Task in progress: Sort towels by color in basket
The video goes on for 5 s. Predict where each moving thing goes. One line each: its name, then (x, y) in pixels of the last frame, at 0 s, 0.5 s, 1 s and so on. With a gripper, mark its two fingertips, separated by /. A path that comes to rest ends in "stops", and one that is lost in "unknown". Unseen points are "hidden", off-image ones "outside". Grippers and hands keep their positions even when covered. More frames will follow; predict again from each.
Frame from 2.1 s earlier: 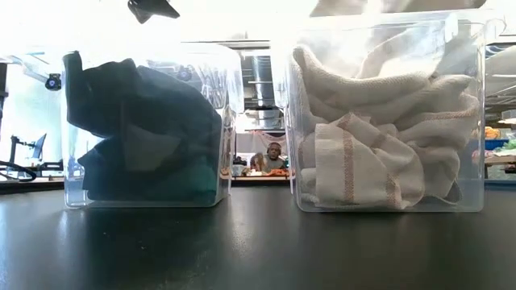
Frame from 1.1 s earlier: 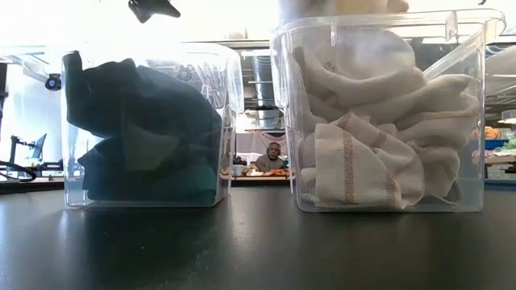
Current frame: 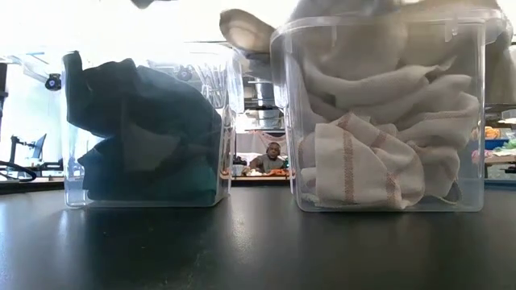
cream towel with red stripes: (375, 40) (382, 47) (385, 49) (383, 46) (380, 55) (372, 73) (355, 61) (367, 64) (389, 80) (390, 68) (386, 79)
clear plastic bin of cream towels: (386, 112) (387, 111) (388, 111) (388, 111) (388, 111) (384, 112) (368, 115) (368, 115) (389, 116) stops
left gripper: (177, 0)/(143, 8) (176, 1)/(139, 10) (173, 0)/(136, 10) (171, 0)/(136, 10) (171, 1)/(135, 12) (171, 3)/(134, 14) (172, 4)/(135, 14) (170, 4)/(134, 14) (169, 7)/(133, 19) (169, 9)/(132, 20) (165, 14)/(131, 25)
right gripper: (355, 6)/(367, 8) (340, 26)/(355, 28) outside outside outside (372, 74)/(383, 76) (337, 34)/(348, 35) (306, 71)/(318, 71) (322, 111)/(332, 110) (351, 45)/(358, 44) (376, 65)/(386, 65)

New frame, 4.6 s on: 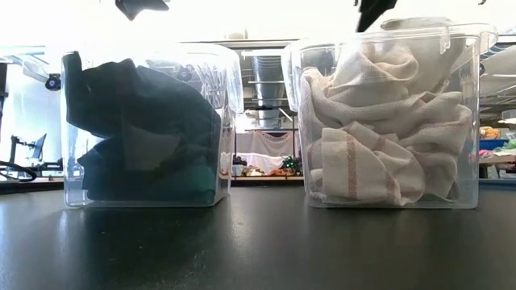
cream towel with red stripes: (390, 65) (385, 82) (350, 83) (342, 85) (342, 87) (342, 89) (342, 86) stops
clear plastic bin of cream towels: (389, 116) (385, 117) (348, 127) (339, 129) stops
left gripper: (169, 9)/(131, 20) (164, 15)/(131, 26) (160, 7)/(126, 25) (145, 6)/(128, 28) (127, 7)/(132, 32) (110, 5)/(133, 33) (99, 6)/(125, 31) (98, 21)/(121, 46) (102, 33)/(120, 61) (105, 40)/(127, 74) (114, 46)/(141, 87)
right gripper: (357, 31)/(363, 31) (381, 74)/(392, 74) (361, 63)/(374, 63) (348, 61)/(361, 62) (340, 65)/(352, 67) (334, 67)/(345, 70) (338, 51)/(362, 58) (357, 22)/(394, 44) (384, 22)/(412, 58) (403, 45)/(429, 83) (407, 74)/(431, 105)

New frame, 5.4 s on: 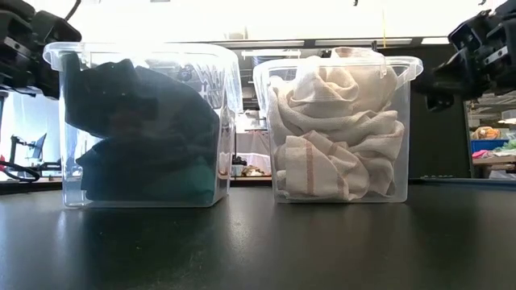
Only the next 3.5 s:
left gripper: (129, 71)/(149, 98) (139, 81)/(155, 108) (140, 82)/(157, 106) stops
right gripper: (407, 85)/(429, 110) (403, 110)/(431, 126) (402, 111)/(431, 127) (401, 112)/(429, 124) (398, 69)/(421, 99) (395, 59)/(422, 104) (401, 49)/(425, 100) (410, 33)/(430, 89)

